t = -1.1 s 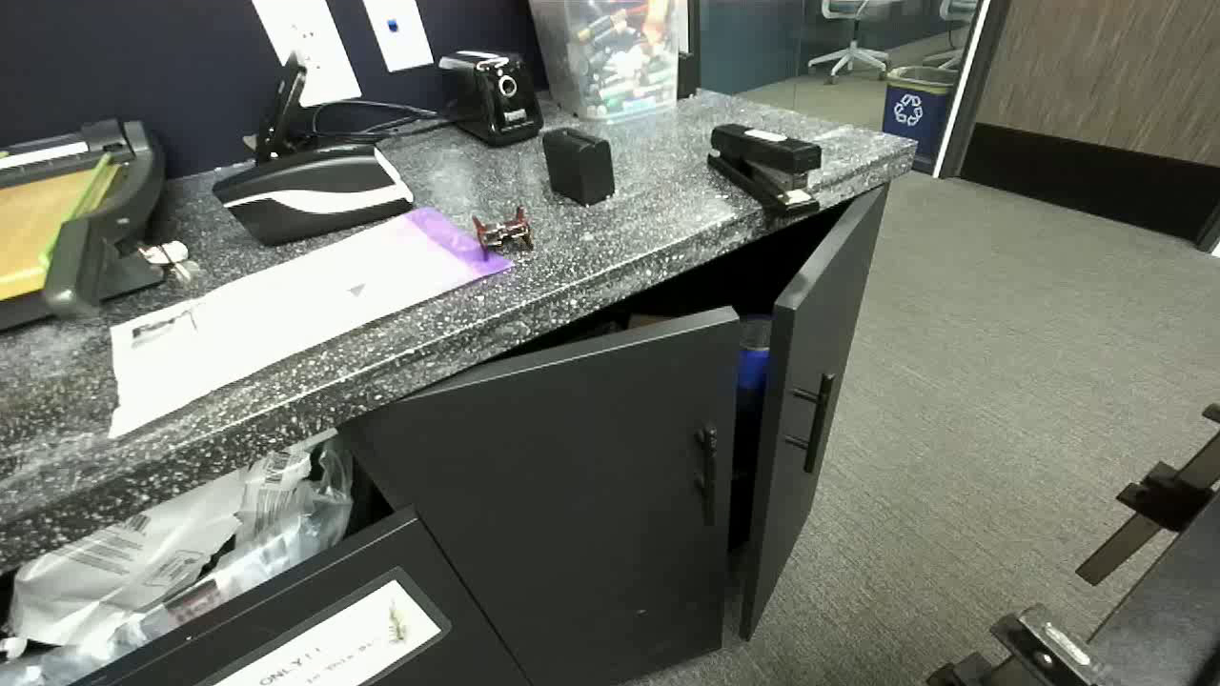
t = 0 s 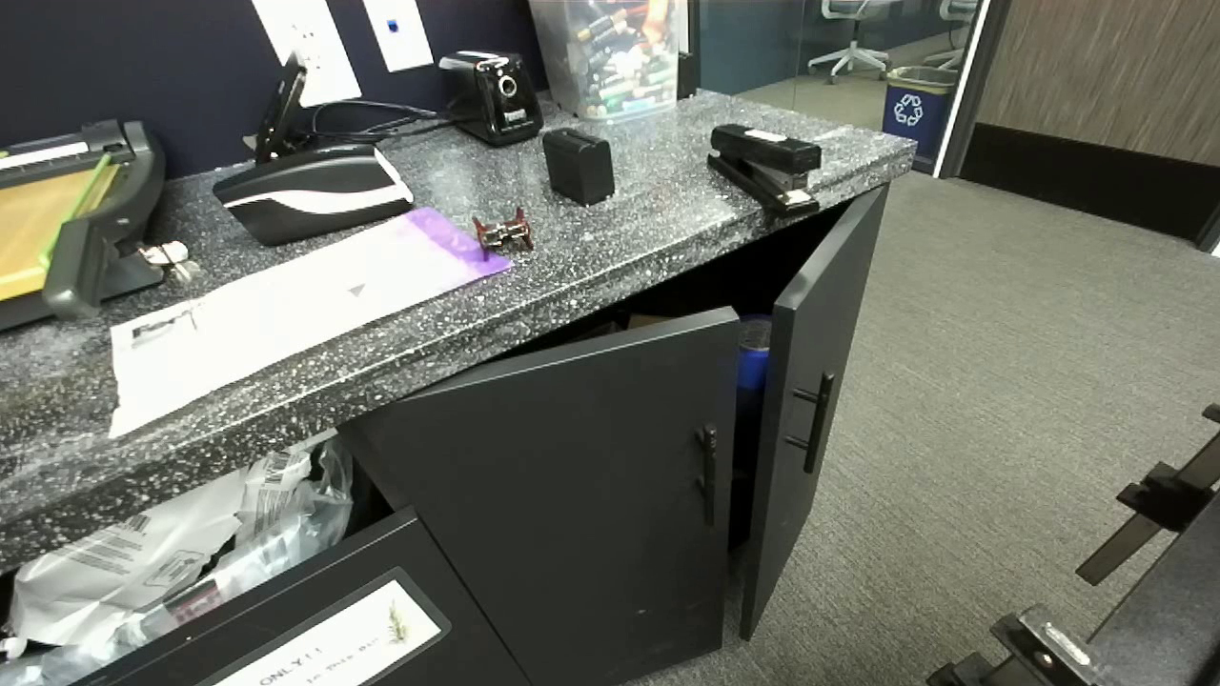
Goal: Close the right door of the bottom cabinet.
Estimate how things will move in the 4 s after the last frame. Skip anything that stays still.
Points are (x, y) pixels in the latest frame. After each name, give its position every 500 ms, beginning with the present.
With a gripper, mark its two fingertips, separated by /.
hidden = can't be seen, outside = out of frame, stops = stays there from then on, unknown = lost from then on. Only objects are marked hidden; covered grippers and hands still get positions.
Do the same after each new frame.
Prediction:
dark gray cabinet door: (810, 398) (810, 398) (810, 398) (810, 398) (810, 398) (809, 398) (796, 394) (783, 390) (772, 387)
robot gripper: outside outside outside outside (1058, 272)/(1117, 215) (903, 335)/(964, 284) (838, 331)/(902, 289) (773, 327)/(840, 295) (717, 324)/(785, 299)

